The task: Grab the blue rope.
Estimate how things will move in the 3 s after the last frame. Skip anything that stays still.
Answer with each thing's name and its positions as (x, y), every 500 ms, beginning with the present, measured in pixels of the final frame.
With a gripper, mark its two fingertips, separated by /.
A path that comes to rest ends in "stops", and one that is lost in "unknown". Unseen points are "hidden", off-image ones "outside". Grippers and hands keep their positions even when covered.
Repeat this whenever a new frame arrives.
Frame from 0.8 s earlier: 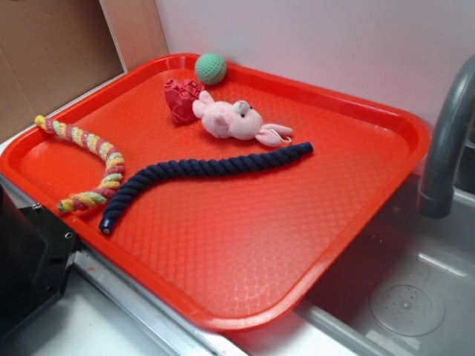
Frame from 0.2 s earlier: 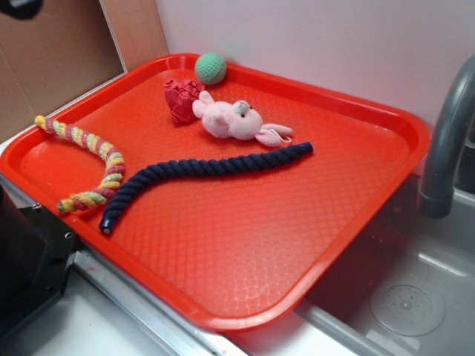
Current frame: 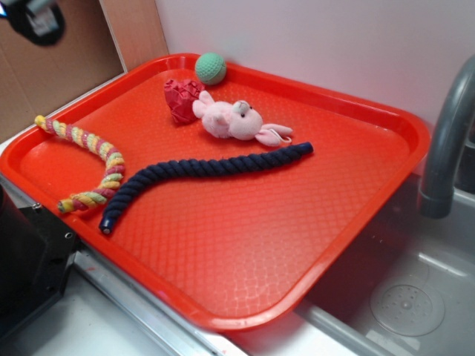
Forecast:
dark blue rope: (199, 171) (199, 171) (199, 171) (199, 171) (199, 171) (184, 165) (127, 121)
robot's right gripper: (21, 16)/(56, 36) (107, 67)/(133, 97) (180, 109)/(199, 145) (216, 152)/(227, 189) (233, 165)/(242, 189) (216, 175)/(222, 190) (162, 95)/(179, 100)

